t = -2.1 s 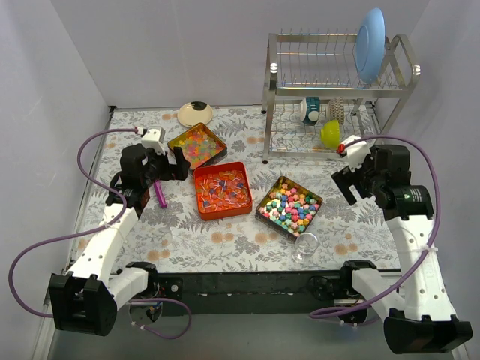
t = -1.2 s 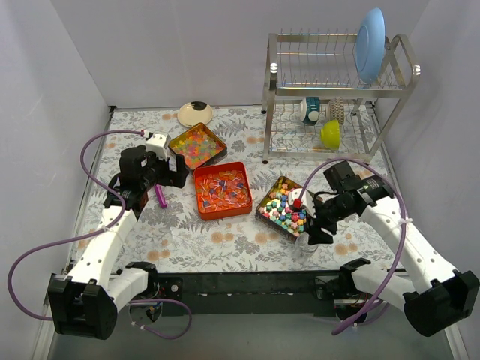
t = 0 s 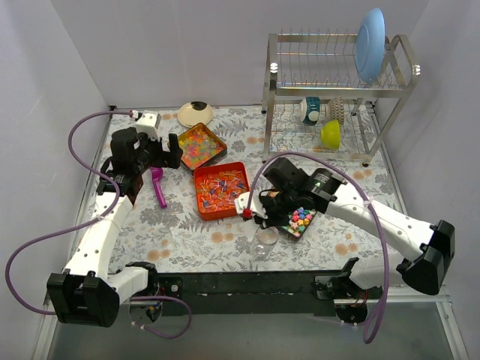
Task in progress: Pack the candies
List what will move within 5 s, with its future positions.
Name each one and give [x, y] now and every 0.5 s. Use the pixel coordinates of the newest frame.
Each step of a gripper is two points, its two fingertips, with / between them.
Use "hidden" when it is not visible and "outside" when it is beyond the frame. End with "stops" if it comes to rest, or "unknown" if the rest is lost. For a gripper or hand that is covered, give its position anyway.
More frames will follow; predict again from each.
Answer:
clear glass jar: [264, 243] [241, 242] [227, 237] stops
purple plastic scoop: [157, 180] [157, 180] [157, 180] [157, 180] [157, 180] [157, 180] [160, 180] [166, 180] [167, 179] stops
robot's left gripper: [154, 146]/[182, 150] [141, 146]/[169, 145] [124, 152]/[151, 150] [130, 163]/[150, 171] [130, 157]/[138, 178] [139, 144]/[141, 162] [148, 155]/[149, 169] [147, 167]/[147, 170] [137, 166]/[143, 182] [144, 170]/[145, 177] [157, 172]/[157, 174]
robot's right gripper: [260, 227]/[260, 226] [229, 226]/[229, 226] [222, 230]/[218, 219] [217, 206]/[215, 186] [230, 186]/[231, 167] [236, 178]/[239, 159] [240, 173]/[244, 154] [240, 172]/[244, 154] [241, 170]/[245, 152] [245, 175]/[249, 157] [246, 177]/[249, 159]

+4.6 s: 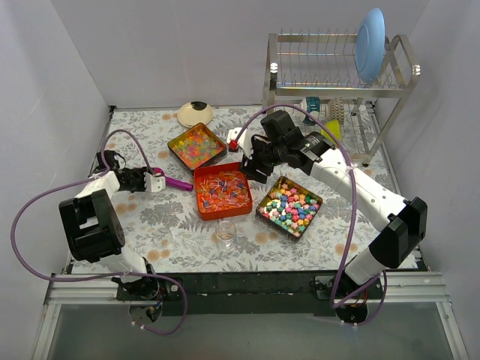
purple plastic scoop: [167, 179] [168, 176] [168, 172] [167, 169] [167, 169] [167, 169] [167, 165] [168, 162] [180, 163] [195, 164] [198, 165]
robot's left gripper: [152, 175]/[153, 181] [156, 173]/[156, 175] [147, 160]/[148, 167] [153, 180]/[153, 191] [149, 162]/[148, 173] [155, 165]/[154, 175] [157, 171]/[157, 174] [157, 176]/[157, 177] [163, 174]/[163, 176] [181, 185]/[181, 187] [187, 184]/[187, 186]
robot's right gripper: [246, 177]/[249, 159] [246, 177]/[249, 159] [246, 177]/[249, 160] [246, 177]/[250, 160] [248, 178]/[251, 161] [249, 178]/[253, 162] [250, 178]/[253, 162] [249, 178]/[253, 161] [238, 163]/[241, 142] [220, 161]/[221, 138] [210, 168]/[210, 146]

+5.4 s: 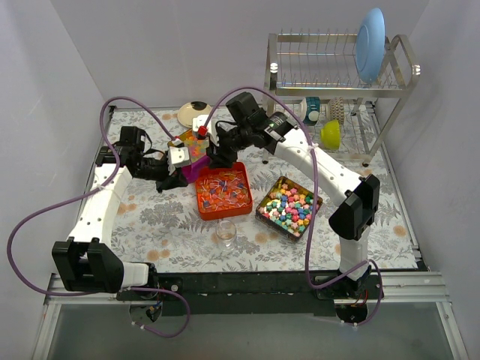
purple plastic scoop: [199, 165] [200, 167] [200, 166] [202, 167] [204, 167] [210, 168] [227, 166] [244, 164] [253, 162] [253, 159] [244, 160]
robot's left gripper: [188, 183]/[188, 185] [189, 183]/[189, 185] [188, 183]/[188, 185] [190, 183]/[190, 185] [190, 182]/[190, 184] [189, 182]/[190, 184] [191, 178]/[191, 180] [189, 155]/[195, 168] [200, 145]/[208, 153] [213, 158]/[215, 153] [214, 157]/[215, 152]
robot's right gripper: [207, 167]/[207, 156] [213, 173]/[212, 161] [209, 170]/[209, 149] [203, 175]/[203, 158] [204, 174]/[204, 161] [207, 172]/[207, 164] [210, 171]/[210, 164] [237, 169]/[238, 162] [274, 169]/[276, 161] [269, 165]/[271, 157] [256, 167]/[257, 159]

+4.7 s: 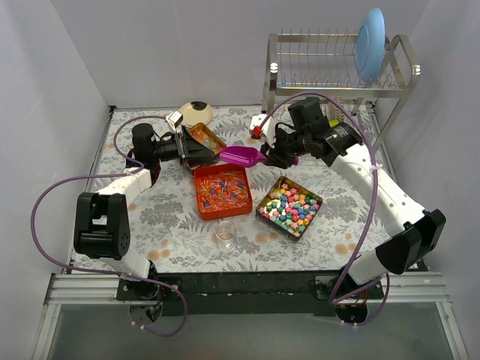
purple plastic scoop: [253, 157] [238, 160] [235, 157] [240, 160] [271, 168] [292, 172] [304, 172] [305, 170] [312, 172] [317, 187] [318, 194]
robot's left gripper: [213, 158]/[214, 153] [214, 156]/[215, 152] [214, 155]/[214, 155] [214, 157]/[214, 157] [211, 154]/[214, 151] [208, 168]/[213, 167] [218, 166]/[225, 167] [228, 187]/[230, 189] [242, 196]/[242, 197] [241, 200]/[241, 201] [240, 201]/[240, 202]
robot's right gripper: [265, 162]/[266, 155] [248, 163]/[249, 155] [243, 161]/[244, 153] [241, 165]/[242, 158] [267, 170]/[268, 163] [312, 183]/[311, 175] [314, 177]/[314, 169] [313, 173]/[313, 165] [326, 173]/[325, 166] [334, 185]/[332, 178] [336, 191]/[333, 184]

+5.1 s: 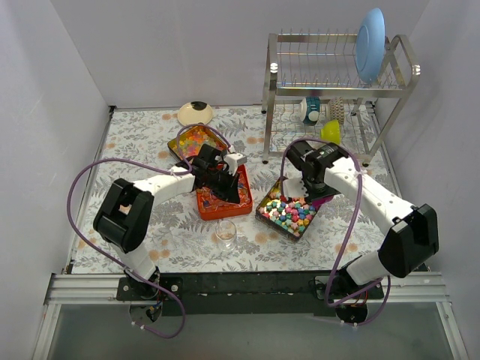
purple plastic scoop: [319, 196] [314, 201] [310, 203] [308, 204] [298, 207] [291, 212] [287, 219] [287, 222] [284, 219] [285, 222] [286, 225]
red tray of lollipops: [223, 191] [223, 191] [224, 196] [225, 199] [225, 200] [224, 200] stops
tin of star candies: [289, 209] [289, 209] [289, 209] [289, 209] [288, 209] [287, 211] [284, 215] [283, 215] [280, 215] [281, 217] [284, 219]
robot's left gripper: [239, 202]/[240, 202] [238, 207]/[239, 208] [240, 215]/[241, 215] [244, 220]/[244, 221] [246, 220]/[246, 221] [248, 220]/[249, 221] [250, 220]/[251, 220] [249, 205]/[250, 206] [240, 190]/[243, 192] [229, 177]/[240, 183] [222, 171]/[234, 177]
robot's right gripper: [337, 192]/[334, 184] [331, 193]/[327, 187] [330, 197]/[327, 190] [328, 199]/[325, 192] [320, 210]/[317, 203] [303, 211]/[301, 204] [293, 222]/[294, 215] [294, 228]/[295, 221] [290, 226]/[290, 219] [293, 227]/[294, 220] [298, 233]/[299, 226]

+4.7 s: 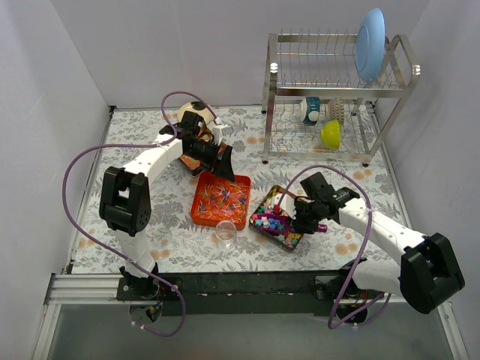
purple plastic scoop: [285, 224] [287, 226] [288, 219] [285, 206] [277, 194] [262, 208] [255, 211] [251, 213] [250, 215] [250, 200] [247, 173]
robot's left gripper: [224, 175]/[235, 180] [220, 170]/[232, 176] [220, 166]/[231, 173] [209, 161]/[224, 168] [157, 162]/[181, 159] [145, 173]/[170, 169] [141, 180]/[165, 174] [141, 179]/[165, 174] [142, 178]/[166, 173] [154, 175]/[174, 173] [206, 168]/[206, 168]
robot's right gripper: [296, 231]/[297, 224] [299, 233]/[299, 226] [298, 233]/[299, 226] [295, 212]/[297, 205] [287, 200]/[286, 192] [278, 208]/[275, 201] [272, 209]/[268, 202] [269, 204]/[265, 197] [269, 203]/[264, 197] [267, 194]/[263, 186] [268, 178]/[268, 170]

